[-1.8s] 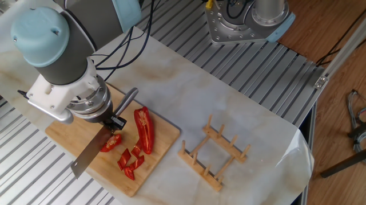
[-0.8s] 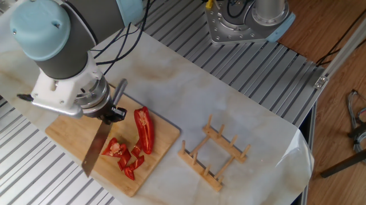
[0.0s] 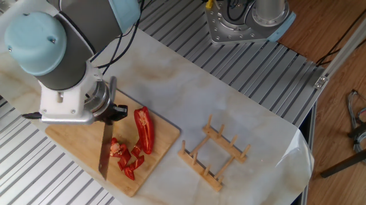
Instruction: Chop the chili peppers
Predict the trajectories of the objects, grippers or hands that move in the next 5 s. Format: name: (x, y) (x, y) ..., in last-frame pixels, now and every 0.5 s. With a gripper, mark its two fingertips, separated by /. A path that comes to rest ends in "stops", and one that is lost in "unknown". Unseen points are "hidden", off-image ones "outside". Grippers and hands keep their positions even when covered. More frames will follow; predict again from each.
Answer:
steel cleaver knife: (108, 136) (104, 138) (105, 140) (109, 139) (115, 143) (117, 150) (118, 155) (117, 152) (114, 145) (111, 139) (107, 136)
red pepper chunk with seeds: (113, 148) (113, 148) (113, 148) (113, 148) (113, 148) (113, 148) hidden (113, 147) (112, 144) (110, 142) (109, 141)
small red pepper slice: (106, 151) (106, 151) (106, 151) (106, 151) (106, 151) hidden hidden hidden (104, 146) stops
gripper: (111, 121)/(111, 121) (104, 126)/(103, 126) (106, 133)/(105, 133) (105, 130)/(105, 130) (115, 136)/(114, 136) (119, 147)/(118, 147) (119, 152)/(119, 152) (120, 151)/(120, 151) (117, 146)/(116, 146) (112, 140)/(112, 140) (109, 134)/(109, 134)

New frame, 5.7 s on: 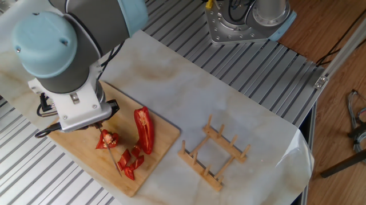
steel cleaver knife: (101, 132) (102, 132) (101, 136) (101, 138) (102, 138) (102, 135) (103, 135) (103, 138) (104, 140) stops
gripper: (100, 124)/(99, 124) (101, 122)/(100, 123) (99, 125)/(98, 126) (98, 128)/(97, 128) (100, 127)/(99, 127) (100, 124)/(99, 124) (100, 124)/(100, 124) (100, 127)/(100, 127) (101, 130)/(100, 130) stops

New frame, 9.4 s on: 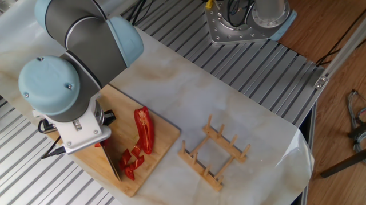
steel cleaver knife: (100, 140) (99, 138) (101, 141) (104, 144) (106, 148) (105, 150) (102, 146) (100, 137) (101, 135) (98, 143) (95, 153)
red pepper chunk with seeds: (102, 138) (102, 138) (106, 141) (110, 144) (115, 146) stops
small red pepper slice: (97, 142) (97, 142) (98, 144) (100, 147) (102, 150) hidden (98, 149) stops
gripper: (97, 131)/(96, 132) (96, 130)/(95, 131) (97, 131)/(97, 131) (101, 135)/(101, 135) (103, 139)/(102, 139) (101, 140)/(100, 140) (98, 137)/(98, 137) (96, 129)/(96, 129) (99, 125)/(98, 125) (98, 134)/(97, 134) (94, 145)/(93, 145)

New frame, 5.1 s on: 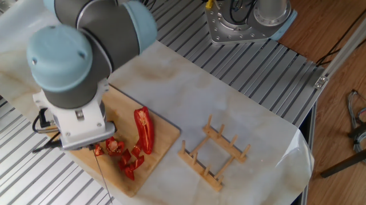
steel cleaver knife: (95, 155) (97, 158) (99, 158) (104, 153) (106, 150) (103, 148) (101, 147) (99, 151) (99, 154) (101, 155) (102, 156)
gripper: (93, 146)/(93, 146) (95, 150)/(94, 150) (98, 149)/(98, 149) (102, 145)/(101, 145) (106, 142)/(106, 142) (104, 136)/(104, 136) (101, 138)/(100, 138) (98, 143)/(98, 143) (98, 145)/(97, 145) (100, 146)/(100, 146) (102, 147)/(101, 147)

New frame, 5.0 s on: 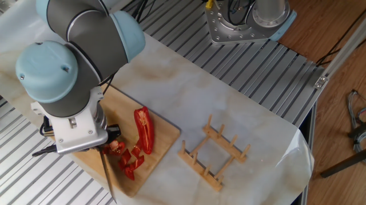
steel cleaver knife: (102, 156) (105, 159) (108, 163) (107, 163) (107, 159) (110, 158) (113, 163) (117, 165) (117, 160) (120, 154) (120, 153)
small red pepper slice: (105, 149) (106, 149) hidden (110, 151) (110, 151) (112, 151) hidden hidden (112, 151) stops
gripper: (102, 147)/(101, 147) (104, 150)/(104, 150) (108, 155)/(108, 155) (106, 153)/(106, 153) (106, 150)/(105, 150) (109, 147)/(109, 148) (112, 151)/(112, 152) (117, 155)/(116, 155) (116, 150)/(116, 150) (119, 143)/(119, 143) (121, 142)/(121, 142)

